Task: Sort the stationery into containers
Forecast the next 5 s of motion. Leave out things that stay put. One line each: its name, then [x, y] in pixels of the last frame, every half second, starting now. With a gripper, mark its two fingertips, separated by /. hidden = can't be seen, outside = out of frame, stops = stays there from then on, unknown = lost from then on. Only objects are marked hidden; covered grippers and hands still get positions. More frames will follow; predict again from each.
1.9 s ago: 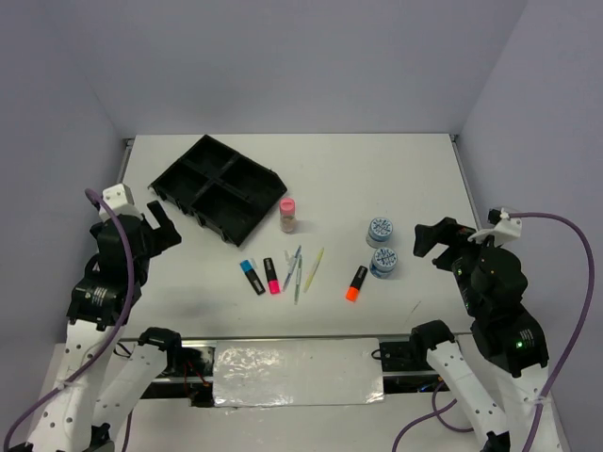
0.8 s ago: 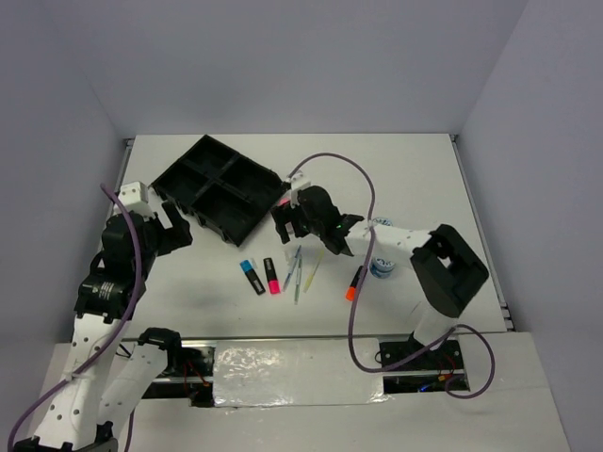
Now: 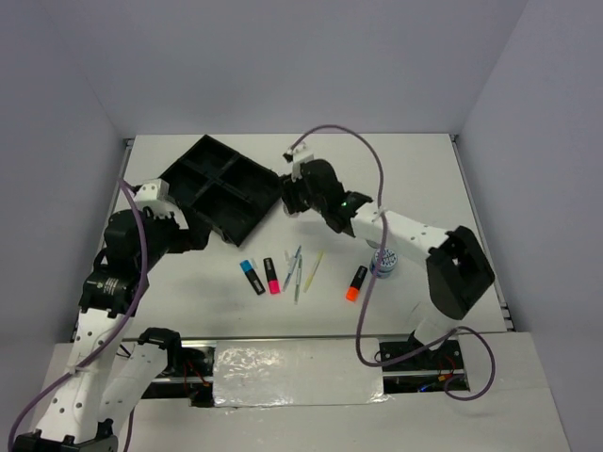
clear bottle with pink cap: [290, 200] [288, 219] [283, 238] [282, 243] [279, 246] [277, 243] [262, 228] [205, 183] [206, 169] [208, 155] [210, 158]
robot's left gripper: [179, 224]/[211, 224] [241, 224]/[257, 248] [272, 245]/[277, 271] [282, 247]/[289, 264] [282, 242]/[289, 256] [281, 242]/[289, 255] [269, 230]/[281, 242] [195, 175]/[211, 167] [194, 148]/[205, 137] [197, 144]/[207, 133] [196, 147]/[215, 127]
robot's right gripper: [284, 197]/[298, 190] [285, 213]/[293, 203] [273, 240]/[279, 231] [270, 240]/[276, 230] [269, 243]/[275, 234] [269, 242]/[273, 233] [287, 218]/[299, 207] [331, 203]/[349, 196] [334, 214]/[355, 205] [325, 219]/[346, 212] [323, 217]/[343, 210]

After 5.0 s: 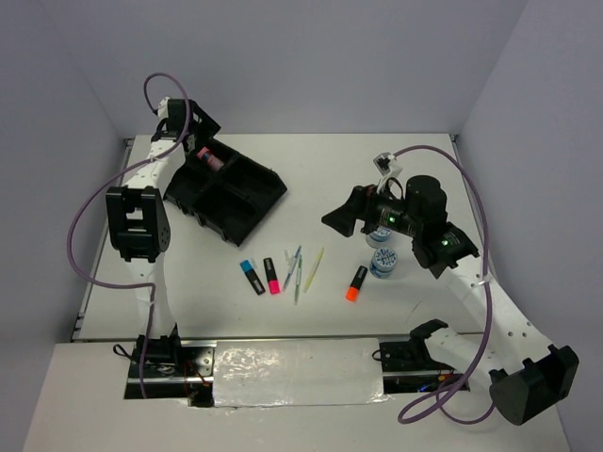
blue jar with patterned lid: [380, 232] hidden hidden [380, 232] [380, 232] [335, 203] [275, 165] [248, 168] [240, 169] [242, 179] [242, 179]
robot's left gripper: [197, 148]/[215, 128] [158, 140]/[183, 120] [168, 239]/[199, 231] [174, 233]/[206, 227] [180, 234]/[211, 230] [182, 234]/[213, 231] [172, 234]/[204, 229] stops
robot's right gripper: [323, 217]/[344, 210] [317, 228]/[347, 231] [338, 235]/[369, 243] [375, 224]/[407, 232] [369, 229]/[398, 232] [370, 224]/[393, 226] [286, 158]/[310, 155] [240, 168]/[261, 165] [234, 169]/[254, 166] [236, 180]/[257, 178] [229, 170]/[255, 167]

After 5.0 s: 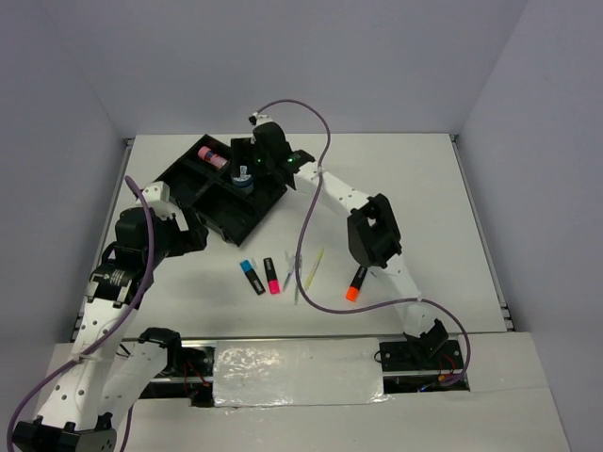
blue jar with patterned lid: [383, 262] [383, 262] [383, 262] [382, 263] [377, 236] [320, 206] [266, 186] stops
robot's left gripper: [174, 234]/[206, 229] [161, 236]/[194, 228] stops
robot's right gripper: [229, 170]/[255, 167] [361, 196]/[393, 204] [368, 241]/[398, 250] [372, 250]/[398, 259] [376, 233]/[399, 241] [282, 180]/[303, 183] [257, 176]/[276, 179] [247, 168]/[273, 171] [268, 182]/[299, 186] [307, 237]/[328, 244] [310, 259]/[326, 264]

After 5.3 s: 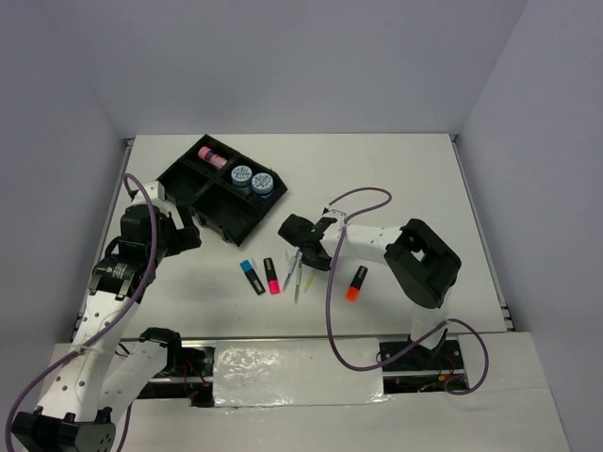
thin yellow pen: [314, 269] [319, 267] [348, 257] [353, 266] [353, 269] [353, 269] [349, 271] [319, 283] [296, 289] [292, 282] [293, 278]
small clear pen cap: [286, 256] [286, 256] [286, 256] [286, 256] [286, 256] [286, 256] [287, 255] [290, 247] [290, 242] stops
robot's left gripper: [163, 237]/[196, 229] [189, 237]/[221, 231] [263, 241]/[277, 239] [276, 240]/[288, 238] [277, 246]/[289, 244] [279, 252]/[288, 250] [283, 251]/[284, 251] [287, 222]/[288, 221] [287, 234]/[288, 235] stops
robot's right gripper: [315, 263]/[322, 265] [321, 260]/[324, 261] [350, 244]/[353, 244] [353, 252]/[356, 252] [354, 254]/[357, 254] [353, 254]/[356, 255] [351, 255]/[354, 255] [324, 269]/[326, 269] [289, 287]/[290, 285] [288, 276]/[290, 274] [289, 274]/[291, 272]

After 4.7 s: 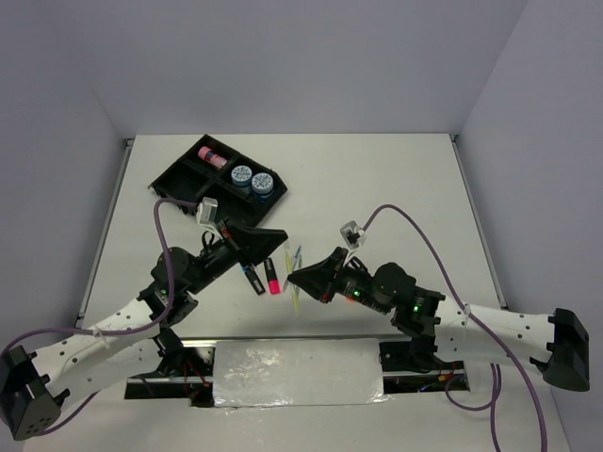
thin yellow pen: [292, 280] [293, 277] [292, 270] [290, 261] [289, 251] [289, 248] [287, 250] [283, 254] [283, 256] [285, 248] [282, 236]
small clear pen cap: [286, 242] [287, 242] [287, 241] [285, 236] [284, 226] [283, 222] [283, 224] [279, 228] [278, 230] [279, 223] [272, 213]
robot's left gripper: [285, 232]/[286, 233] [286, 233]/[286, 234] [286, 233]/[286, 234] [285, 224]/[288, 227] [285, 229]/[291, 234] [289, 233]/[290, 235] [287, 235]/[288, 237] [282, 229]/[291, 244] [273, 216]/[284, 228] [286, 222]/[287, 224] [278, 202]/[279, 204]
robot's right gripper: [289, 275]/[290, 273] [291, 272]/[292, 270] [289, 264]/[290, 263] [285, 253]/[286, 251] [287, 246]/[289, 244] [285, 243]/[287, 241] [275, 259]/[284, 245] [273, 258]/[275, 255] [275, 260]/[276, 257] [275, 255]/[277, 252] [273, 230]/[275, 227]

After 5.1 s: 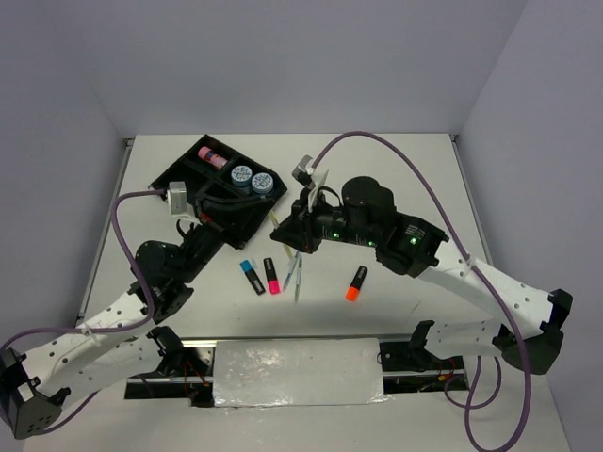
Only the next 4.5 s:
thin yellow pen: [280, 233] [280, 228] [260, 225] [218, 204] [228, 204] stops
small clear pen cap: [269, 210] [271, 204] [256, 202] hidden hidden [219, 191] stops
thin green pen: [298, 280] [298, 280] [298, 280] [298, 280] [298, 280] [298, 280] [298, 280] [300, 280] [318, 264] [339, 261]
robot's left gripper: [276, 202]/[277, 203] [285, 218]/[288, 220] [252, 209]/[255, 209] [212, 198]/[215, 196] [213, 195]/[225, 186] [205, 180]/[230, 162] [185, 213]/[216, 204] [189, 230]/[221, 224] [245, 232]/[275, 234] [278, 248]/[290, 252]
robot's right gripper: [271, 231]/[273, 228] [275, 234]/[277, 231] [282, 227]/[305, 208] [310, 238]/[334, 226] [304, 253]/[327, 242] [292, 255]/[318, 253] [293, 270]/[307, 270] [300, 274]/[306, 274] [315, 273]/[315, 273] [347, 254]/[347, 254]

